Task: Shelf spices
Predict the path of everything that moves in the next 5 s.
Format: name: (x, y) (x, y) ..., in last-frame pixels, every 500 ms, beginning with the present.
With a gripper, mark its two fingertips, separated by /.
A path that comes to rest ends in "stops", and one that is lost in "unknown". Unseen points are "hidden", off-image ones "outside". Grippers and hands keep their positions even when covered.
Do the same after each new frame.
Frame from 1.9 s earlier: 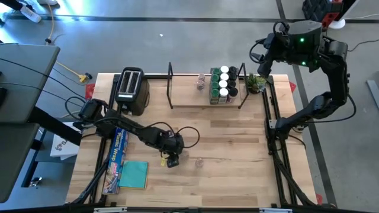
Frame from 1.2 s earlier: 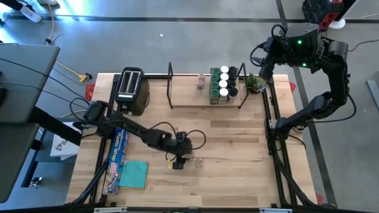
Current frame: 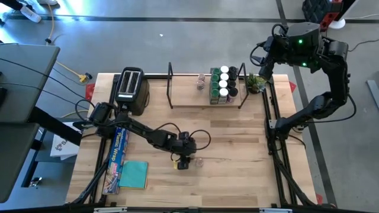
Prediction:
clear spice jar: (184, 156) (185, 154) (188, 139) (196, 100) (198, 95) (199, 95) (198, 95) (200, 93) stops
robot's left gripper: (193, 149)/(193, 159) (193, 150)/(194, 158) (191, 129)/(194, 136) (199, 92)/(203, 96) (198, 87)/(203, 92) (197, 86)/(203, 91) (202, 100)/(204, 102) (203, 94)/(203, 94) (195, 124)/(195, 124) (193, 155)/(194, 160) (204, 156)/(203, 169)
robot's right gripper: (251, 57)/(256, 46) (251, 57)/(256, 46) (251, 57)/(256, 46) (250, 58)/(255, 47) (250, 57)/(254, 45) (250, 57)/(254, 45) (250, 57)/(255, 46) (250, 57)/(255, 46) (249, 60)/(254, 49) (250, 63)/(254, 52) (259, 64)/(263, 52)

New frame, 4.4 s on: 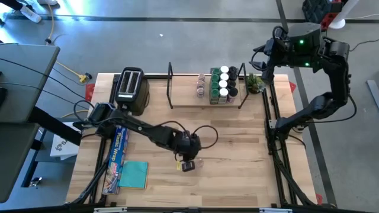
clear spice jar: (200, 163) (200, 163) hidden hidden hidden (193, 128) (196, 119) (197, 118) (198, 119) (198, 120) (198, 122)
robot's left gripper: (195, 153)/(195, 156) (201, 156)/(200, 169) (204, 155)/(204, 168) (202, 157)/(201, 169) (199, 155)/(199, 159) (199, 118)/(200, 120) (198, 114)/(199, 115) (195, 117)/(205, 118) (195, 118)/(204, 118) (194, 122)/(203, 122) (198, 117)/(204, 119)
robot's right gripper: (249, 63)/(253, 51) (258, 64)/(262, 52) (259, 64)/(264, 53) (260, 63)/(264, 52) (257, 61)/(261, 50) (252, 61)/(257, 50) stops

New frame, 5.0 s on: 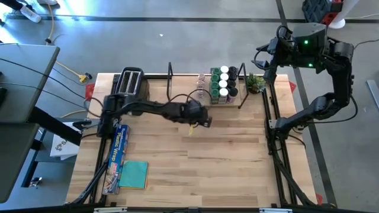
clear spice jar: (198, 122) hidden hidden hidden (205, 154) hidden hidden hidden hidden hidden hidden
robot's left gripper: (198, 117)/(204, 119) (204, 115)/(207, 122) (220, 123)/(224, 130) (219, 139)/(222, 147) (208, 145)/(210, 155) (174, 145)/(177, 155) (154, 157)/(160, 165) stops
robot's right gripper: (252, 62)/(256, 50) (242, 81)/(242, 70) (244, 79)/(247, 69) (234, 87)/(238, 78) (230, 111)/(232, 102) (214, 152)/(211, 143) (206, 159)/(203, 149) (204, 156)/(203, 149) (194, 121)/(194, 115) (199, 104)/(200, 98) (199, 101)/(201, 96)

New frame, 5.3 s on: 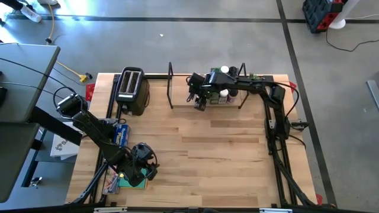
robot's left gripper: (153, 158)/(159, 165) (153, 158)/(159, 165) (159, 141)/(165, 148) (150, 118)/(151, 122) (144, 118)/(144, 122) (147, 124)/(147, 128) (147, 125)/(147, 129) (145, 116)/(146, 122) (144, 142)/(141, 148) stops
robot's right gripper: (198, 101)/(201, 94) (200, 98)/(203, 91) (208, 101)/(210, 92) (231, 106)/(234, 100) (237, 102)/(241, 97) (237, 100)/(241, 95) (236, 102)/(241, 96) (236, 101)/(241, 97) (236, 103)/(240, 99) (225, 117)/(225, 109) (220, 132)/(221, 124)

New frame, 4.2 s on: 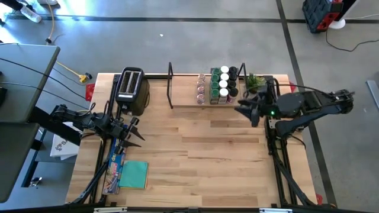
robot's left gripper: (144, 142)/(141, 147) (144, 142)/(141, 147) (144, 142)/(141, 147) (145, 141)/(142, 147) (146, 140)/(143, 146) (146, 140)/(143, 146) (146, 140)/(143, 146) (146, 136)/(144, 142) (150, 120)/(149, 126) stops
robot's right gripper: (235, 108)/(238, 102) (219, 123)/(221, 114) (227, 131)/(227, 125) (248, 106)/(246, 102) (250, 111)/(247, 104) (239, 122)/(238, 115) stops

